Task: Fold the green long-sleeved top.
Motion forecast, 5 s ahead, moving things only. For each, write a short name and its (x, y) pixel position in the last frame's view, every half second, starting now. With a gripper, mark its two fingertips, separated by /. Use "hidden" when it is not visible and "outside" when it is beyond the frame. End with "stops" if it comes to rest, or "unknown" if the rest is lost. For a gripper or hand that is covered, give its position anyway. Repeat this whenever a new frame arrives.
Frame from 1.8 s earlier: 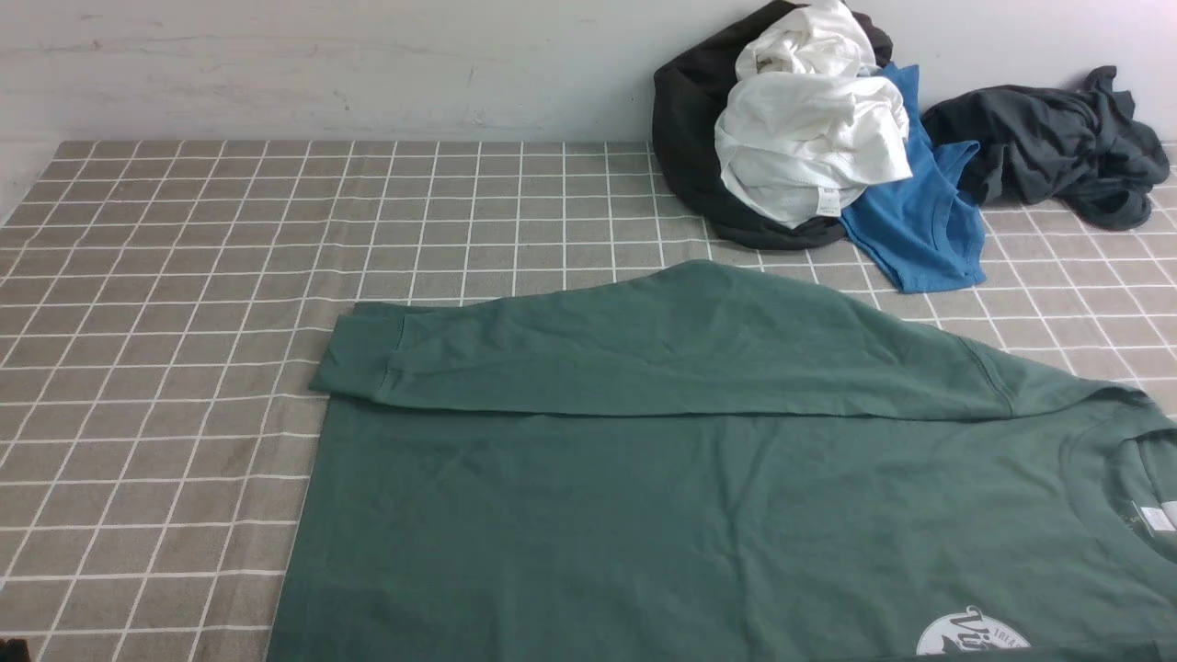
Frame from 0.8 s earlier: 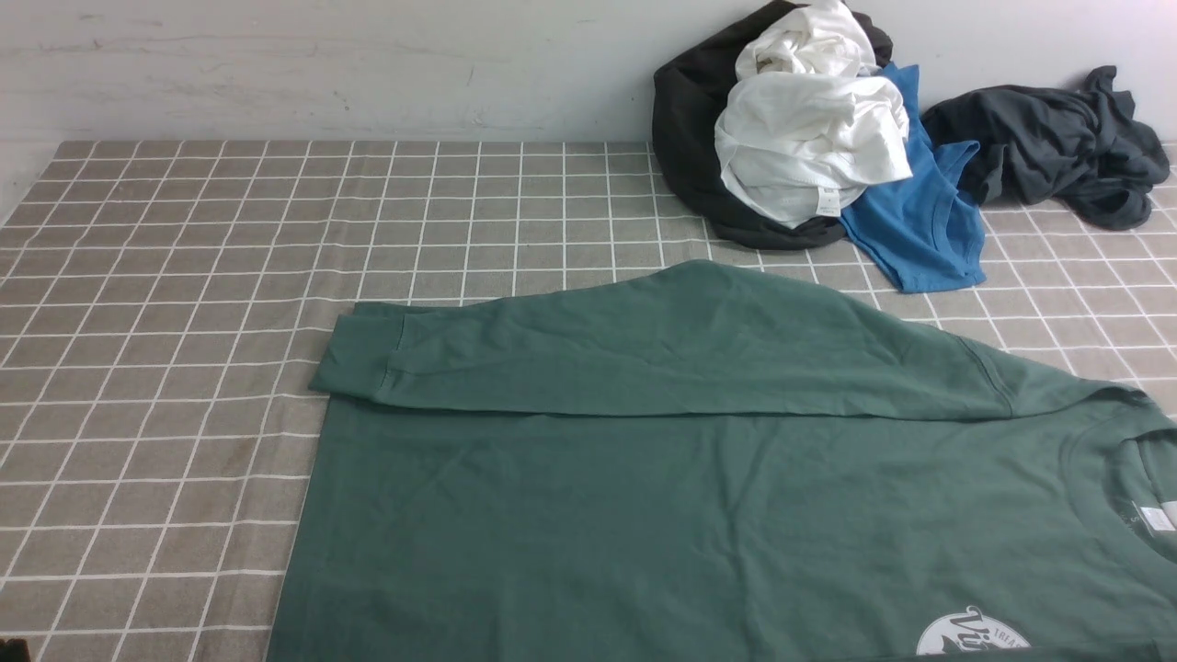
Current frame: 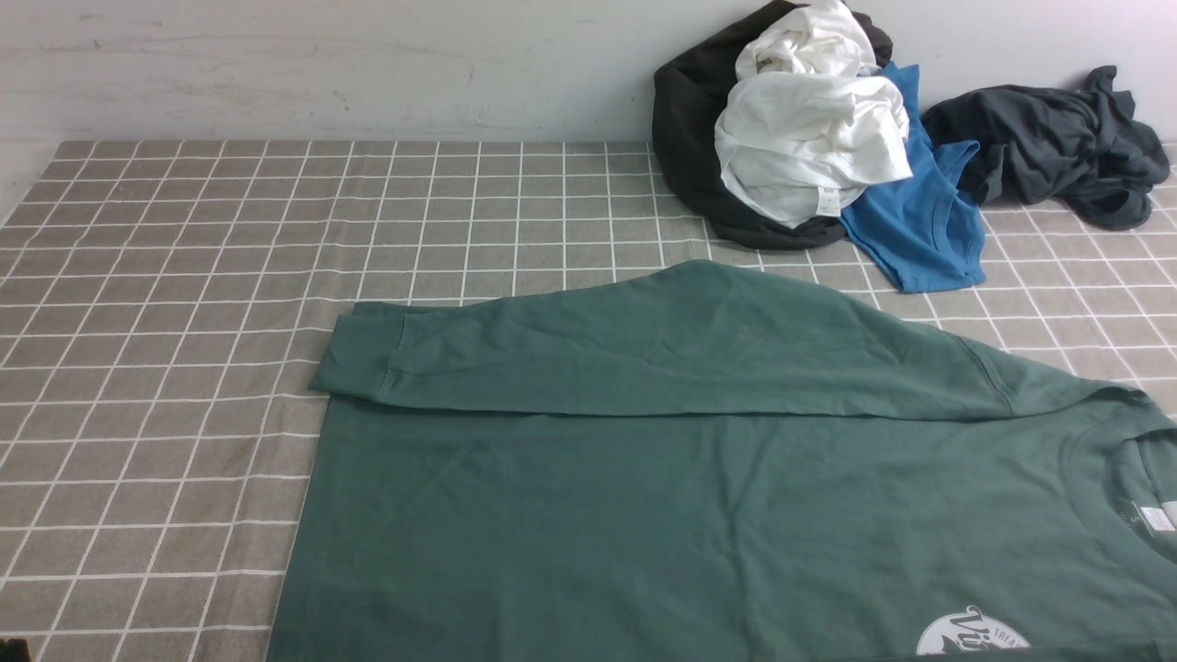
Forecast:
robot's left gripper: outside (15, 660)/(15, 660) (60, 590)/(60, 589) (51, 558)/(51, 558) outside outside outside outside outside (391, 503)/(395, 508) (397, 464)/(405, 473)

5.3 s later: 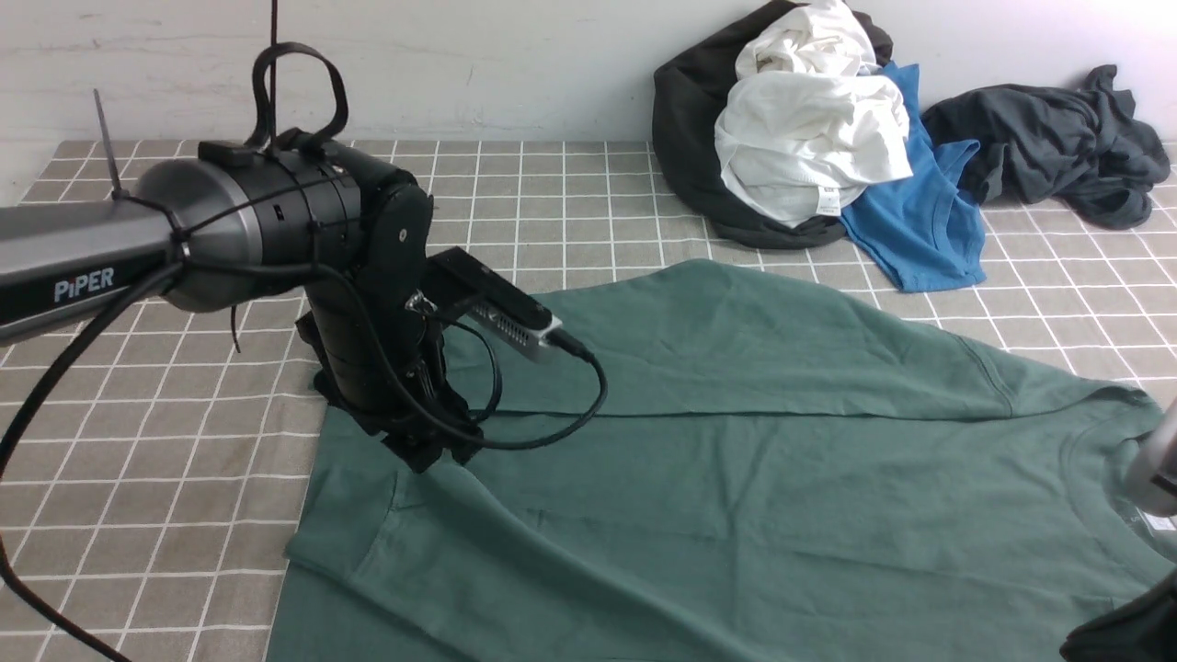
robot's left gripper: (383, 431)/(420, 463) (295, 340)/(356, 359) (361, 376)/(417, 393) (380, 386)/(404, 393) (364, 386)/(403, 399) (378, 396)/(387, 399) (379, 367)/(382, 368) (318, 532)/(322, 532) outside outside outside
robot's right gripper: (1082, 660)/(1082, 660) (1059, 575)/(1059, 575) (1017, 568)/(1017, 568) (1012, 584)/(1012, 584) (1011, 584)/(1011, 584) (1009, 579)/(1009, 579) (1009, 577)/(1009, 577) (1002, 569)/(1002, 569) (1002, 607)/(1002, 607) outside outside

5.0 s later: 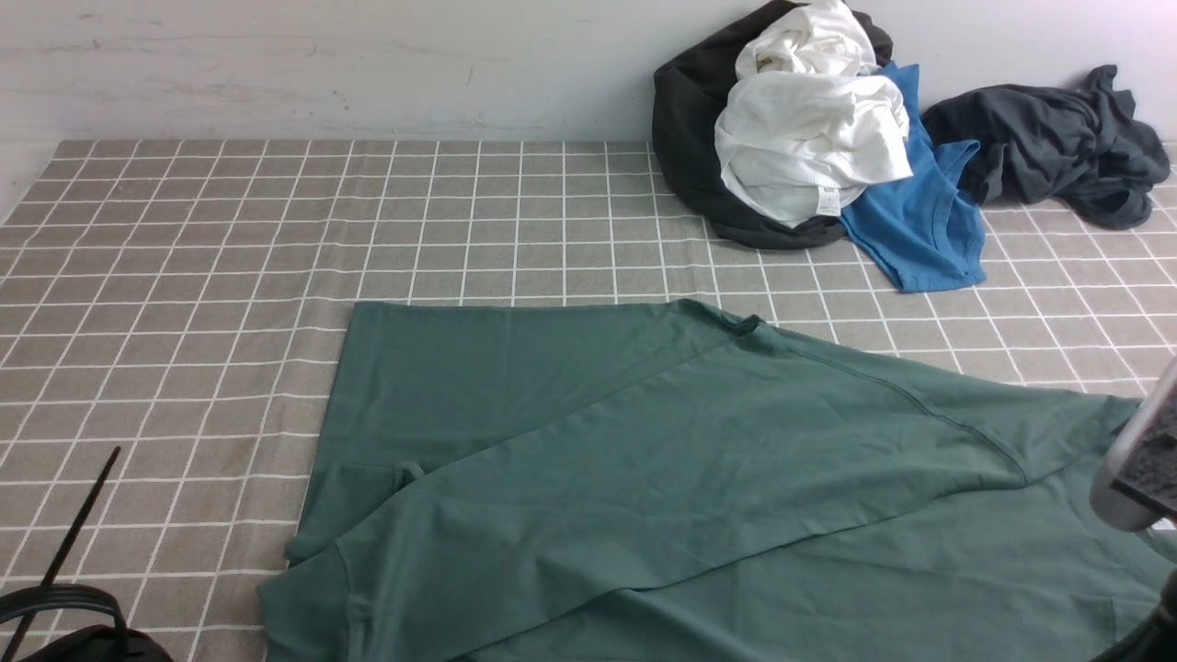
green long-sleeved top: (712, 500) (712, 500) (710, 500) (695, 505) (677, 511) (666, 515) (666, 515) (666, 515) (636, 508) (625, 489) (639, 463)
robot's left gripper: outside outside outside outside outside outside outside outside (244, 655)/(246, 659) (222, 412)/(224, 414) (272, 307)/(274, 309)
robot's right gripper: outside outside outside outside outside outside outside outside (1020, 633)/(1019, 630) (963, 424)/(964, 422) (896, 330)/(897, 328)

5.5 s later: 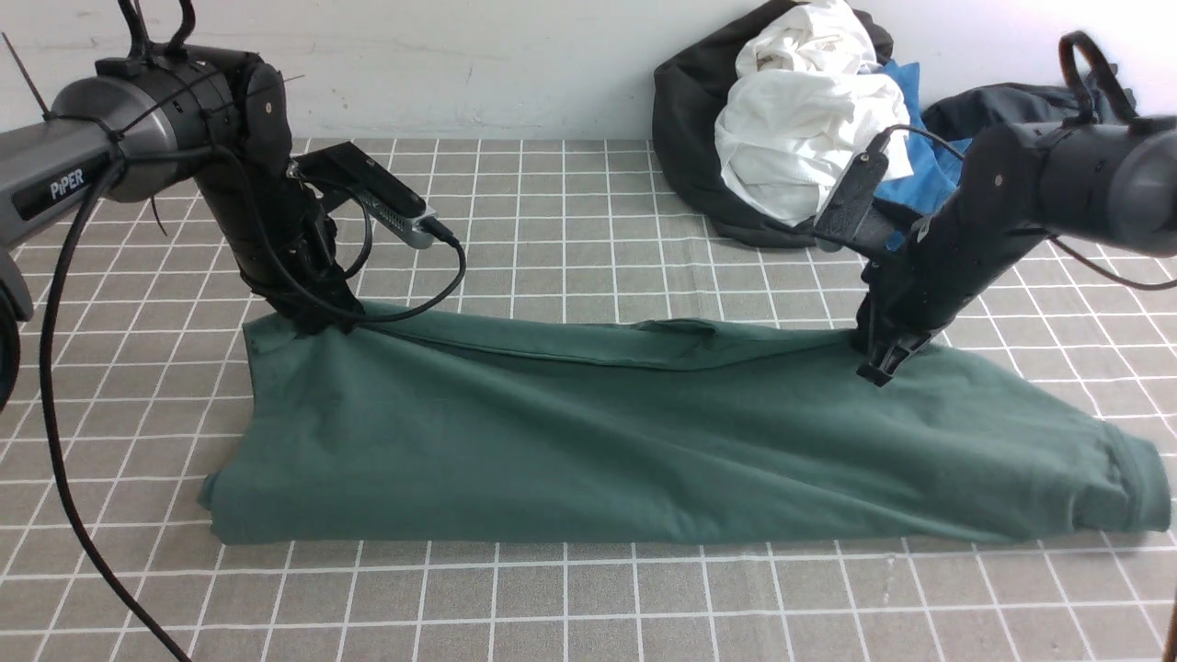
green long-sleeved top: (653, 438) (653, 438) (653, 437) (653, 435) (653, 434) (653, 434) (653, 434) (653, 436) (690, 435) (728, 434) (689, 439)
robot's left gripper: (310, 317)/(316, 322) (269, 289)/(313, 316) (322, 332)/(326, 334) (310, 350)/(310, 350) (295, 336)/(295, 336) (261, 325)/(261, 325) (266, 448)/(266, 448) (281, 519)/(281, 519) (280, 520)/(280, 520) (282, 516)/(282, 516) (210, 381)/(210, 381)
robot's right gripper: (862, 347)/(864, 344) (852, 294)/(881, 265) (723, 366)/(737, 356) (716, 292)/(722, 290) (842, 182)/(848, 180) (996, 306)/(1002, 304) (1111, 410)/(1132, 408) (1074, 456)/(1152, 464) (1076, 475)/(1131, 481) outside outside

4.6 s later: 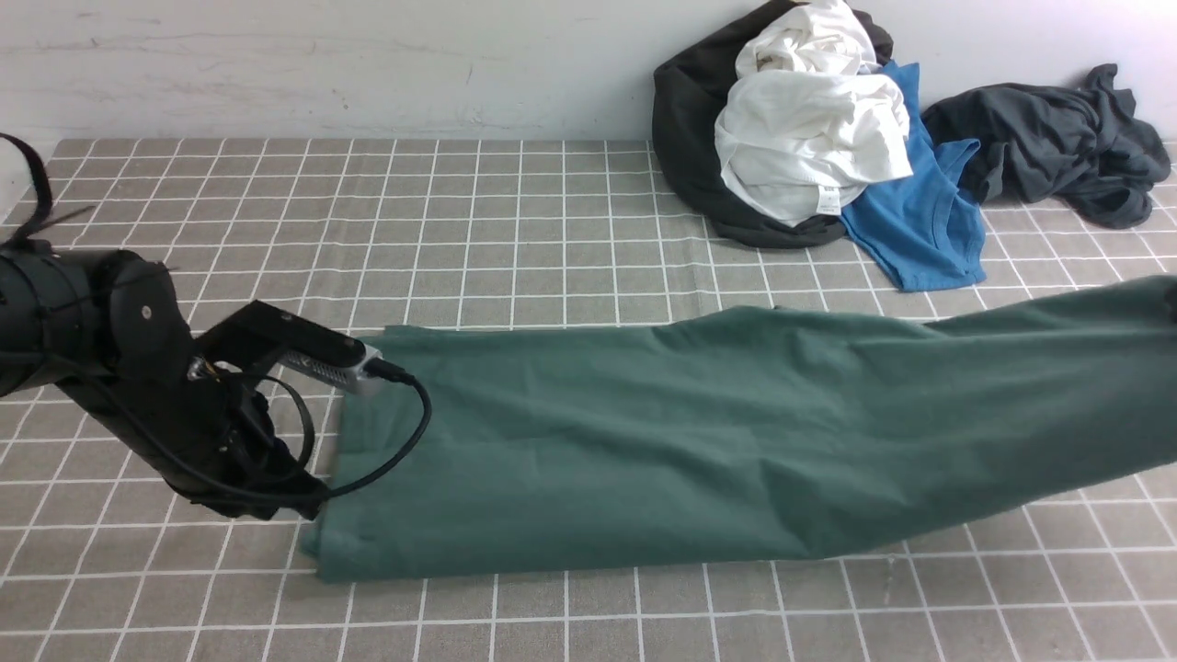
green long-sleeved top: (736, 434) (678, 440) (620, 446) (607, 451) stops
robot's left gripper: (275, 505)/(275, 505) (191, 376)/(191, 376) (85, 465)/(85, 465) (52, 543)/(52, 543) (45, 547)/(45, 547) (38, 546)/(38, 546) outside outside outside stops
robot's right gripper: outside (1052, 74)/(1065, 71) (526, 265)/(534, 259) (402, 379)/(430, 362) (530, 371)/(585, 330) (447, 531)/(494, 481) (459, 425)/(508, 375) (767, 429)/(770, 424) (1049, 415)/(1049, 415) (1086, 438)/(1086, 438) (1067, 458)/(1067, 458)

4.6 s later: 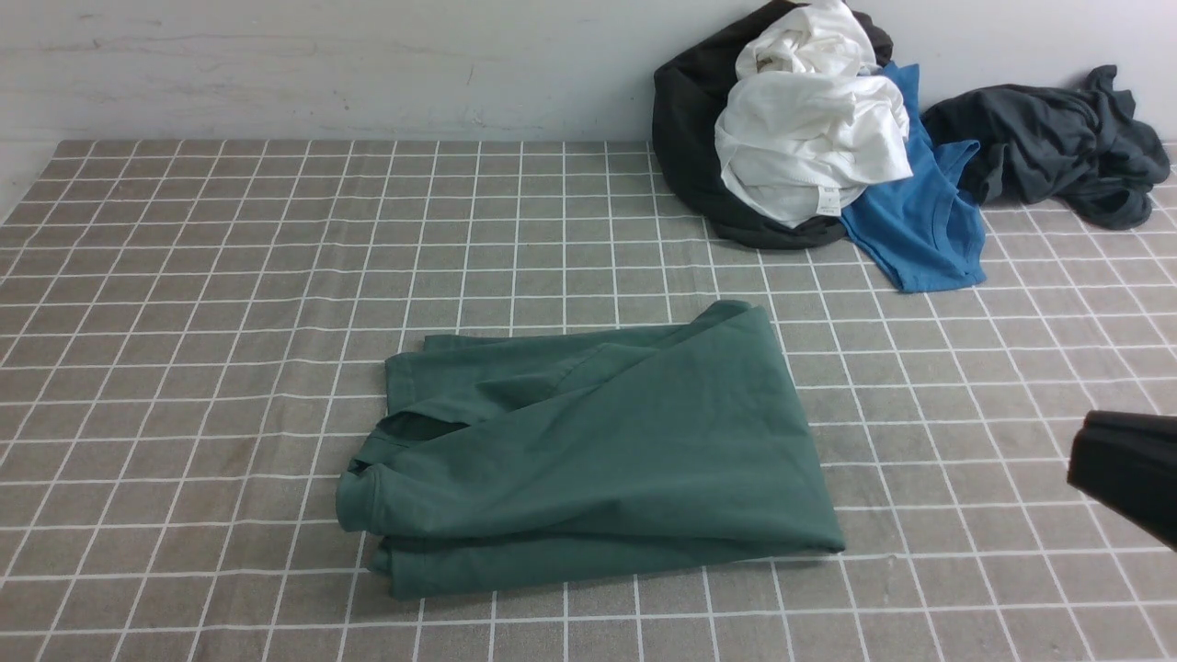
robot's right gripper: (1086, 438)/(1086, 438) (1107, 477)/(1108, 477) outside outside stops

